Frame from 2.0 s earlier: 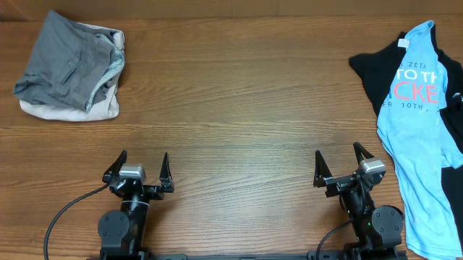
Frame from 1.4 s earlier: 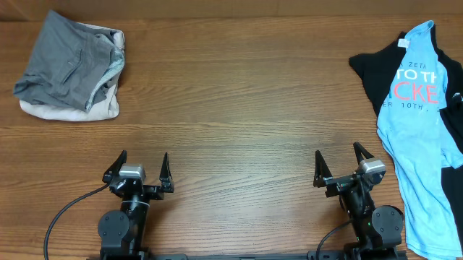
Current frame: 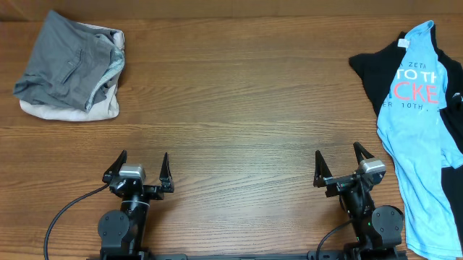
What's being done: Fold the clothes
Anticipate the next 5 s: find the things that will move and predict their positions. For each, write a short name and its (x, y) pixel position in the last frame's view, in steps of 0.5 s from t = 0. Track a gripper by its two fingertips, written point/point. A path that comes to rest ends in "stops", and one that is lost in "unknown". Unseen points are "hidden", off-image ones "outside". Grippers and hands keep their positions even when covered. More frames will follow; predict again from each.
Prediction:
robot's left gripper: (127, 152)/(166, 154) (127, 151)/(166, 154) (124, 145)/(165, 150) (133, 112)/(173, 115) (156, 110)/(184, 109) (202, 99)/(231, 108) (219, 95)/(249, 112) (218, 89)/(249, 105) (218, 86)/(249, 103) (218, 86)/(249, 103) (212, 80)/(244, 96)
robot's right gripper: (317, 152)/(354, 144) (317, 152)/(354, 144) (324, 148)/(363, 138) (322, 109)/(362, 103) (324, 69)/(360, 75) (431, 89)/(457, 114) (429, 109)/(450, 128) (430, 119)/(439, 126) (439, 121)/(450, 131) (437, 129)/(437, 129) (446, 109)/(446, 109)

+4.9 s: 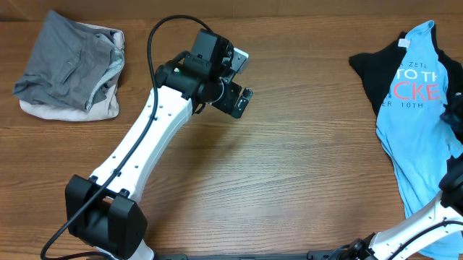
light blue printed T-shirt: (421, 137) (420, 137) (420, 137) (420, 137) (414, 126) (393, 126) (342, 141) (286, 152) stops
robot's left gripper: (215, 84)/(246, 101) (204, 73)/(239, 88) (204, 75)/(238, 90) (204, 75)/(238, 90) (202, 74)/(237, 88) (196, 68)/(232, 81) (125, 44)/(168, 47) (119, 44)/(162, 46) (165, 43)/(202, 49) (272, 64)/(296, 86) (279, 84)/(294, 100)
robot's right gripper: (444, 114)/(444, 114) (445, 90)/(451, 96) (429, 115)/(440, 129) (431, 129)/(431, 130) (427, 113)/(427, 113) (391, 99)/(391, 99) (283, 101)/(283, 102) (222, 136)/(231, 132) (283, 98)/(302, 101) (367, 88)/(387, 101) (368, 89)/(388, 102)

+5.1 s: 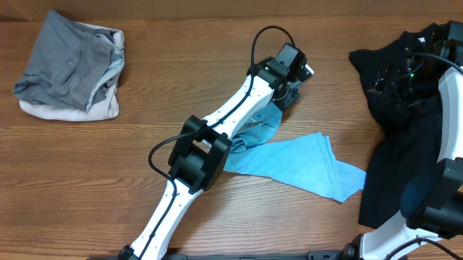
light blue printed T-shirt: (284, 149) (284, 149) (280, 146) (272, 140) (269, 135) (268, 129) (267, 127) (266, 125) (266, 124) (254, 118) (234, 108)
robot's left gripper: (281, 88)/(291, 99) (279, 99)/(279, 99) (267, 63)/(267, 63) (228, 57)/(228, 58) (214, 47)/(214, 47) (210, 38)/(210, 38) (209, 40)/(209, 40) (208, 39)/(208, 39) (208, 39)/(208, 39) (186, 20)/(186, 20) (135, 3)/(135, 3)
robot's right gripper: (368, 89)/(388, 102) (366, 87)/(386, 101) (357, 89)/(377, 103) (337, 96)/(355, 106) (273, 104)/(290, 105) (245, 116)/(259, 111) (240, 109)/(240, 109) (244, 99)/(255, 92) (240, 104)/(241, 104) (291, 69)/(291, 69) (367, 64)/(367, 64)

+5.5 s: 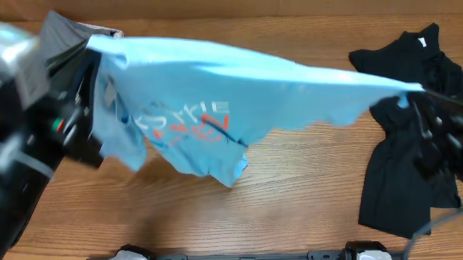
light blue printed T-shirt: (214, 98) (242, 92) (245, 49) (288, 31) (267, 100) (257, 103) (260, 102) stops
robot's left gripper: (93, 47)/(93, 47) outside outside outside (146, 45)/(150, 45) (144, 48)/(149, 49) (175, 69)/(190, 74) (219, 78)/(234, 92) (204, 91)/(219, 98) (186, 90)/(204, 94) (182, 86)/(200, 90)
robot's right gripper: (416, 91)/(416, 91) (406, 45)/(406, 45) outside (446, 4)/(446, 4) (342, 62)/(342, 62) (313, 77)/(314, 77) (348, 69)/(348, 69) stops

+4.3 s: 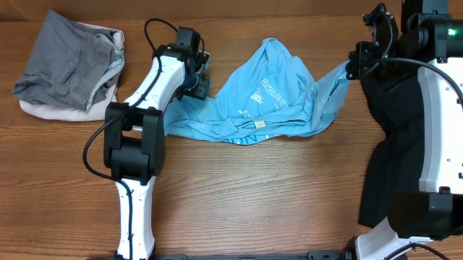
light blue printed T-shirt: (260, 102) (260, 102) (260, 102) (260, 102) (265, 78) (264, 68) (252, 97) (240, 126) (237, 124) (237, 123) (233, 126)
robot's left gripper: (188, 89)/(205, 93) (182, 83)/(201, 87) (184, 86)/(200, 89) (194, 91)/(196, 91) (183, 61)/(184, 62) outside outside (95, 8)/(95, 8) (140, 35)/(141, 35) (153, 36)/(157, 37) (137, 26)/(177, 29)
robot's right gripper: (347, 69)/(348, 69) (347, 69)/(348, 69) (347, 71)/(348, 71) (347, 71)/(348, 71) (353, 55)/(353, 55) (400, 22)/(401, 22) outside (421, 58)/(421, 58) (373, 49)/(373, 49) (368, 34)/(368, 34) (355, 31)/(380, 36)

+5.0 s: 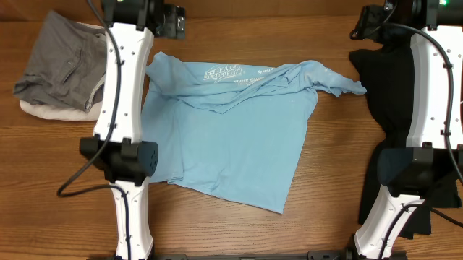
light blue printed T-shirt: (233, 126) (233, 126) (233, 126) (233, 126) (233, 126) (233, 121) (227, 119) stops
robot's left gripper: (137, 26)/(177, 29) (175, 84)/(202, 89) (204, 100)/(223, 107) (216, 100)/(230, 107) (224, 102)/(224, 102) (224, 42)/(224, 42) (176, 2)/(212, 9) (193, 29)/(232, 39) (159, 17)/(207, 22) (92, 26)/(150, 28) (138, 51)/(179, 55)
robot's right gripper: (355, 31)/(380, 36) (348, 38)/(373, 44) (347, 39)/(372, 45) (347, 40)/(372, 46) (347, 40)/(372, 46) (347, 40)/(372, 46) (344, 41)/(374, 49) (336, 53)/(371, 64) (280, 71)/(315, 75) (247, 117)/(281, 115) (240, 158)/(272, 152)

